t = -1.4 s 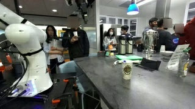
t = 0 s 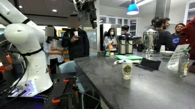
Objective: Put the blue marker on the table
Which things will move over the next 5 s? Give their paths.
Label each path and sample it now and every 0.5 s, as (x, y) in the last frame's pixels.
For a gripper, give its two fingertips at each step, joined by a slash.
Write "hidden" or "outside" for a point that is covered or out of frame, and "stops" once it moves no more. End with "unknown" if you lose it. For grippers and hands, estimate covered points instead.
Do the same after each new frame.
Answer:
blue marker: (127, 69) (127, 69) (127, 69) (127, 69) (127, 69) (127, 69) (127, 69) (127, 69) (126, 69) (126, 68) (126, 65)
gripper: (96, 27)/(94, 28) (108, 40)/(107, 39) (113, 50)/(115, 48) (118, 55)/(120, 54) (123, 58)/(126, 56) (127, 61)/(129, 59) (126, 63)/(128, 62) (126, 65)/(128, 63) (126, 66)/(127, 65) (126, 66)/(126, 65) (125, 64)/(126, 63)

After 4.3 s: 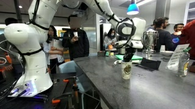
blue marker: (126, 69) (126, 66) (127, 63) (126, 57) (126, 44) (124, 55) (115, 66) (108, 70) (108, 74) (109, 78) (109, 78)
gripper: (126, 66)/(127, 65) (126, 65)/(126, 65) (125, 61)/(126, 60) (126, 53)/(127, 52) (126, 41)/(126, 40) (123, 50)/(124, 50) (113, 61)/(114, 61) (106, 66)/(107, 66) (106, 70)/(107, 70) (110, 67)/(113, 67) (106, 54)/(108, 53)

